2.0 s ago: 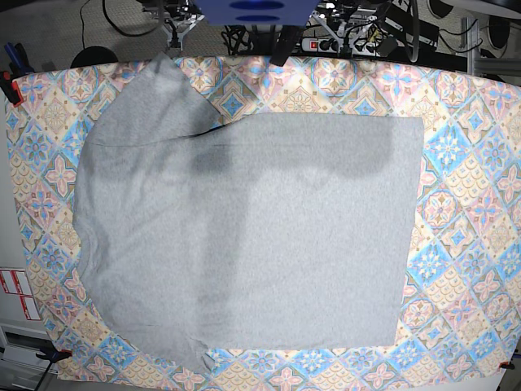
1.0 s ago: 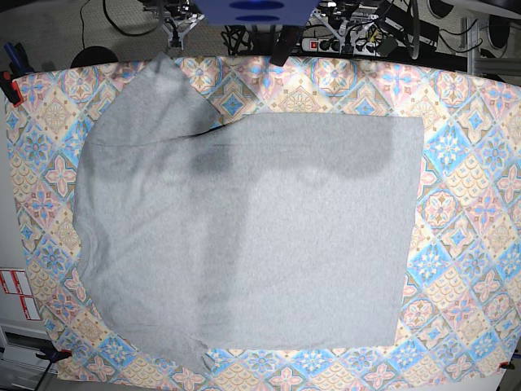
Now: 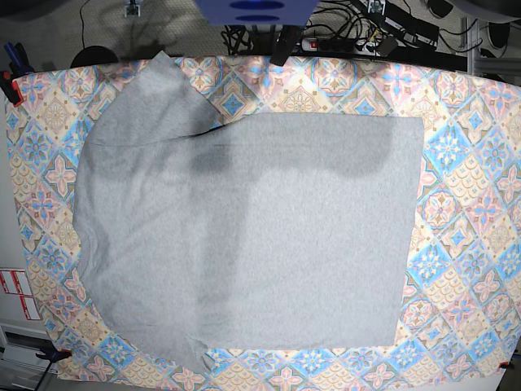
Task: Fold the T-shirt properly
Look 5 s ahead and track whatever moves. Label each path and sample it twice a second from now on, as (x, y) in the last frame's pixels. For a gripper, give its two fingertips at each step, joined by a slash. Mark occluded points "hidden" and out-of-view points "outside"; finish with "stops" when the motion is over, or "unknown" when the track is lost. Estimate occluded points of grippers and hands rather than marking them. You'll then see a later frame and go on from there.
robot's left gripper: outside (376, 0)/(375, 0) (371, 44)/(370, 44) (391, 111)/(388, 112) (395, 113)/(386, 121) (394, 121)/(387, 130) (389, 130)/(388, 131) (383, 123)/(382, 123) (383, 124)/(382, 124) (386, 116)/(379, 126) (384, 103)/(377, 115)
robot's right gripper: outside outside (51, 38)/(51, 38) (61, 85)/(60, 85) (75, 103)/(75, 102) (77, 104)/(77, 104) (78, 104)/(77, 103) (92, 114)/(81, 105) (106, 120)/(96, 110) (107, 115)/(97, 105) (108, 115)/(98, 104)

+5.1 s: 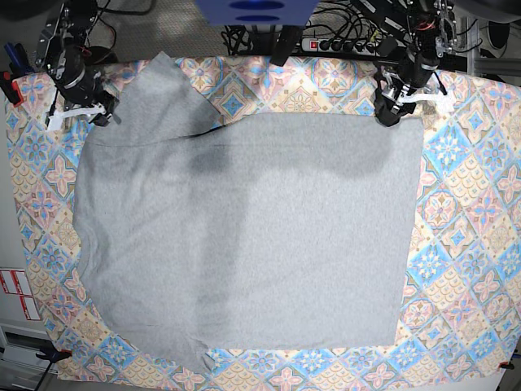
grey T-shirt: (239, 223) (239, 223) (239, 223) (237, 220) (230, 202) (229, 192) (229, 211) (232, 224) stops
robot's left gripper: (388, 104)/(381, 116) (384, 130)/(382, 135) (384, 130)/(383, 131) (384, 129)/(383, 130) (381, 96)/(381, 97) (400, 97)/(400, 97) (402, 175)/(402, 176) (401, 200)/(401, 201) (398, 189)/(393, 196) (397, 164)/(392, 174) (395, 143)/(392, 152)
robot's right gripper: (113, 114)/(103, 104) (112, 114)/(102, 104) (115, 122)/(105, 112) (123, 119)/(122, 118) (101, 80)/(101, 79) (89, 91)/(88, 91) (95, 165)/(95, 164) (104, 197)/(104, 196) (111, 200)/(110, 189) (97, 164)/(93, 153) (98, 158)/(94, 147)

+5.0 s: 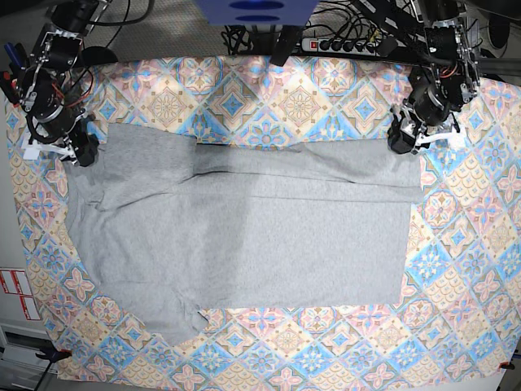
grey T-shirt: (232, 225) (232, 225) (232, 225) (232, 225) (231, 222) (230, 195) (231, 165) stops
robot's left gripper: (395, 143)/(392, 152) (394, 144)/(391, 153) (388, 164)/(388, 165) (388, 162)/(387, 163) (384, 156)/(384, 157) (399, 131)/(398, 132) (400, 101)/(400, 102) (404, 75)/(395, 87) (427, 123)/(418, 133) (436, 165)/(430, 178) (435, 215)/(427, 229)
robot's right gripper: (98, 158)/(94, 147) (99, 159)/(95, 148) (99, 152)/(95, 141) (101, 152)/(98, 137) (107, 152)/(107, 151) (88, 120)/(88, 119) (90, 96)/(90, 95) (78, 99)/(77, 89) (61, 121)/(59, 111) (41, 143)/(39, 133) (76, 190)/(72, 181)

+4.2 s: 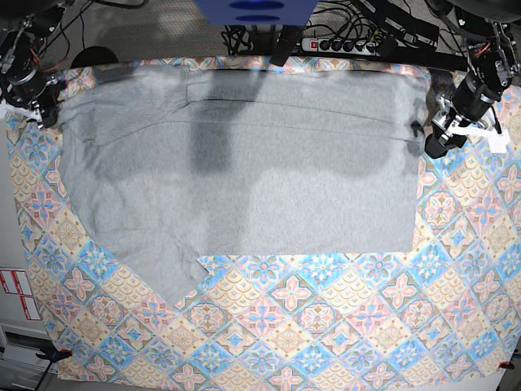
robot's left gripper: (433, 145)/(424, 155) (440, 188)/(434, 201) (417, 228)/(406, 240) (426, 215)/(414, 227) (404, 215)/(390, 225) (372, 219)/(371, 220) (377, 213)/(376, 213) (391, 200)/(389, 200) (391, 200)/(389, 201) (390, 200)/(389, 201) (392, 204)/(391, 204)
robot's right gripper: (60, 124)/(58, 115) (48, 169)/(45, 159) (85, 195)/(80, 186) (83, 193)/(79, 184) (83, 194)/(79, 185) (83, 194)/(79, 185) (86, 223)/(79, 213) (92, 225)/(75, 221) (94, 205)/(77, 202) (102, 202)/(101, 201) (89, 215)/(88, 215)

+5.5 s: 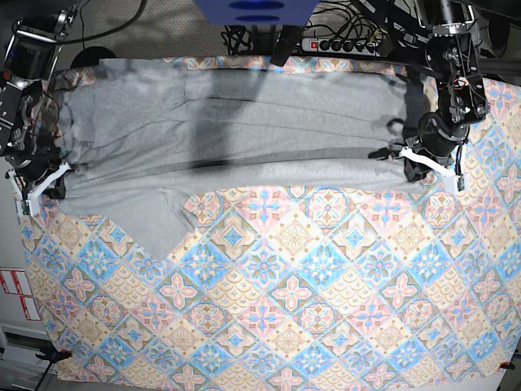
grey T-shirt: (225, 136) (223, 125) (223, 123) (224, 123) (224, 123) (224, 123) (224, 123) (224, 123) (224, 123) (225, 121) (230, 116)
robot's left gripper: (408, 175)/(407, 175) (404, 142)/(402, 142) (406, 126)/(404, 126) (409, 129)/(406, 130) (409, 129)/(405, 130) (414, 125)/(399, 128) (414, 144)/(400, 149) stops
robot's right gripper: (63, 187)/(62, 187) (58, 162)/(56, 162) (65, 155)/(64, 155) (45, 159)/(36, 158) (116, 198)/(105, 201) (132, 197)/(119, 202) (139, 203)/(126, 207) (127, 199)/(114, 202) (128, 193)/(127, 193) (110, 183)/(110, 183) (84, 139)/(83, 140)

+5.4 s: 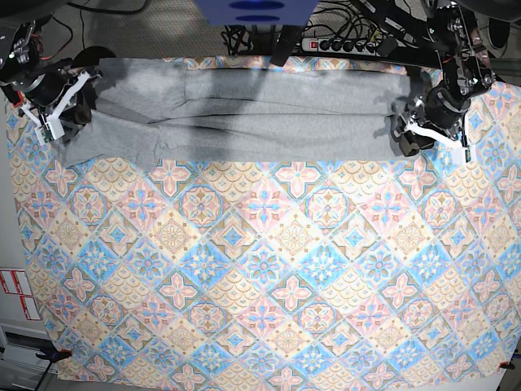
robot's left gripper: (413, 146)/(399, 151) (413, 146)/(399, 150) (413, 145)/(400, 149) (412, 147)/(398, 151) (412, 145)/(398, 150) (427, 141)/(413, 146) (417, 132)/(398, 135) (417, 119)/(398, 123) (399, 117)/(379, 118) (380, 123)/(372, 124) (383, 137)/(381, 138)
robot's right gripper: (88, 110)/(88, 111) (83, 105)/(82, 106) (78, 130)/(77, 130) (59, 121)/(58, 121) (83, 107)/(67, 110) (94, 114)/(80, 118) (108, 121)/(93, 124) stops

